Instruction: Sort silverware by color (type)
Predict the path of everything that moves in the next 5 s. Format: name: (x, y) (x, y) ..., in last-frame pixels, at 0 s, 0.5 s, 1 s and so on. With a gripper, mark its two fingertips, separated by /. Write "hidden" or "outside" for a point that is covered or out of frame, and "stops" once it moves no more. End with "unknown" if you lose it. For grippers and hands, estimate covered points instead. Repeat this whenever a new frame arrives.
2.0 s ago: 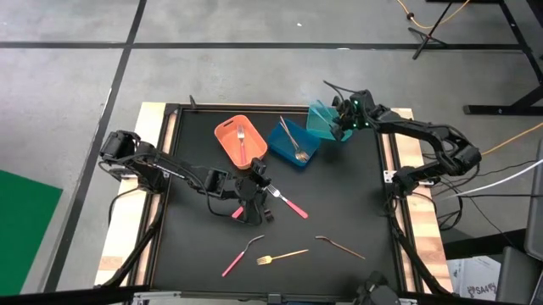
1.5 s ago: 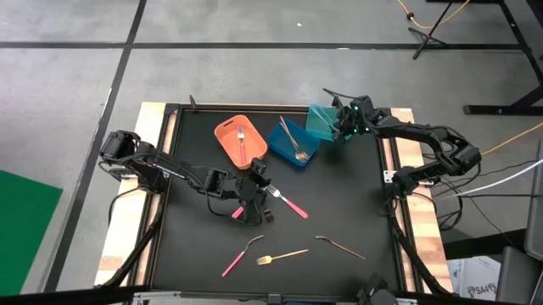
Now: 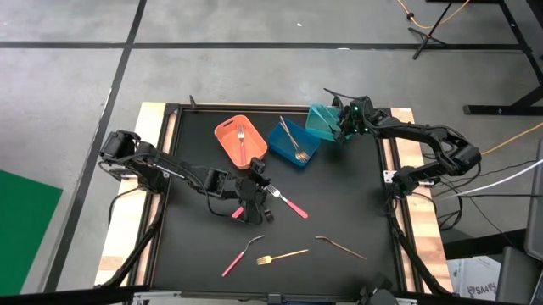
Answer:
robot's left gripper: (271, 180)/(270, 182) (271, 180)/(270, 182) (271, 180)/(270, 182) (271, 180)/(271, 182) (266, 202)/(267, 204) (251, 229)/(253, 231) (239, 243)/(240, 244) (240, 250)/(241, 252) (245, 259)/(245, 259) (244, 253)/(244, 253) (241, 251)/(245, 256)

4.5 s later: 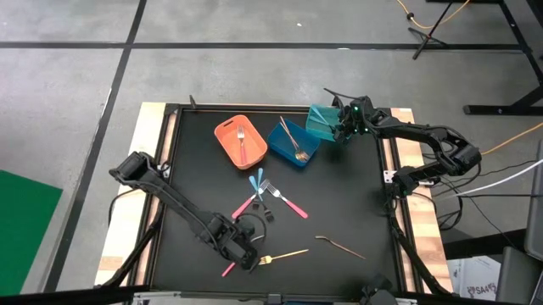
pink-handled fork: (242, 255) (242, 255) (242, 255) (238, 254) (238, 255) (238, 255) (237, 254) (236, 253) (238, 237) (232, 198) (228, 168)
robot's left gripper: (244, 253)/(244, 253) (241, 251)/(245, 256) (242, 246)/(247, 251) (241, 249)/(245, 254) (240, 249)/(244, 254) (239, 249)/(243, 254) (241, 251)/(241, 252) (239, 250)/(240, 251) (244, 233)/(245, 234) (238, 193)/(240, 194) (233, 161)/(234, 162)

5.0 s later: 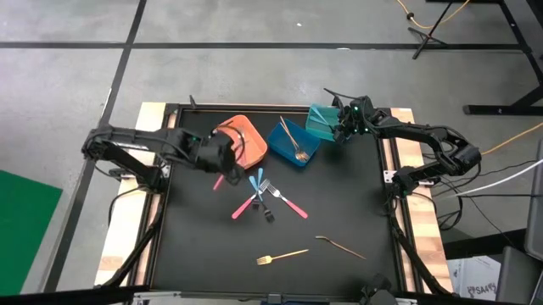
pink-handled fork: (228, 168) (228, 144) (236, 140) (239, 138) (237, 141) stops
robot's left gripper: (233, 161)/(234, 162) (230, 138)/(231, 139) (238, 137)/(239, 137) (242, 135)/(243, 135) (237, 141)/(238, 141) (235, 140)/(237, 140) (234, 140)/(238, 139) (233, 138)/(237, 138) (242, 137)/(246, 137) (247, 136)/(251, 136) (255, 136)/(258, 138)
robot's right gripper: (335, 127)/(338, 122) (335, 127)/(338, 122) (335, 127)/(338, 122) (335, 127)/(338, 122) (335, 126)/(338, 122) (335, 126)/(338, 122) (335, 126)/(338, 122) (335, 126)/(338, 122) (335, 123)/(339, 119) (334, 118)/(337, 114) (317, 142)/(319, 137)

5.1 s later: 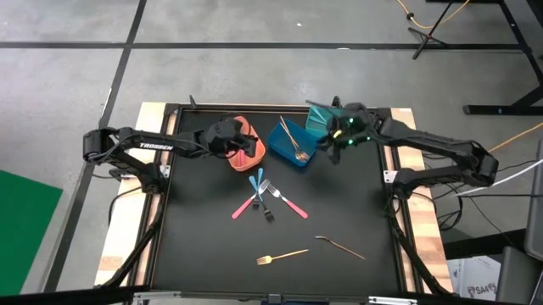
gold fork: (340, 247) (340, 247) (340, 247) (340, 247) (340, 247) (340, 247) (340, 247) (341, 243) (341, 241) (332, 227) (316, 204)
robot's left gripper: (255, 137)/(259, 139) (257, 142)/(260, 144) (258, 145)/(261, 147) stops
robot's right gripper: (315, 148)/(316, 143) (310, 165)/(312, 160) (314, 197)/(315, 191) (328, 220)/(329, 214) (338, 241)/(339, 234) (338, 244)/(339, 237) (337, 248)/(338, 241) (338, 247)/(338, 241) (338, 243)/(338, 243) (337, 243)/(337, 243) (323, 221)/(323, 220)

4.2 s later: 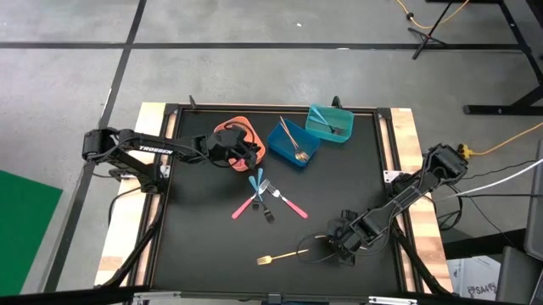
gold fork: (341, 241) (326, 218) (310, 194) (296, 176) (287, 179) (277, 183) (270, 186) stops
robot's left gripper: (258, 145)/(261, 148) (258, 145)/(261, 148) (261, 151)/(263, 154) (263, 159)/(265, 162) (271, 162)/(272, 164) (273, 173)/(273, 175) (272, 177)/(273, 179) stops
robot's right gripper: (337, 243)/(337, 243) (335, 240)/(335, 240) (312, 201)/(312, 201) (290, 179)/(289, 179) (274, 187)/(274, 186) (269, 189)/(269, 189) (268, 191)/(268, 191) stops

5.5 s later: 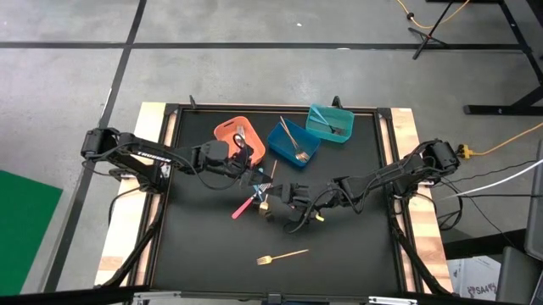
gold fork: (269, 188) (270, 184) (271, 162) (275, 139) (283, 131) (294, 135) (294, 138) stops
robot's left gripper: (272, 181)/(272, 181) (273, 176)/(273, 176) (273, 154)/(273, 155) (271, 129)/(271, 129) (288, 123)/(289, 123) (293, 128)/(294, 128) (292, 129)/(293, 130) (291, 129)/(294, 130) (291, 129)/(294, 130) (291, 127)/(295, 129) (292, 117)/(295, 120)
robot's right gripper: (268, 193)/(266, 192) (269, 189)/(266, 187) (283, 180)/(280, 178) (299, 165)/(298, 161) (303, 165)/(303, 161) (303, 166)/(303, 161) (303, 166)/(303, 161) (303, 166)/(303, 161) (303, 166)/(303, 161) (303, 166)/(304, 161) (296, 179)/(298, 172)

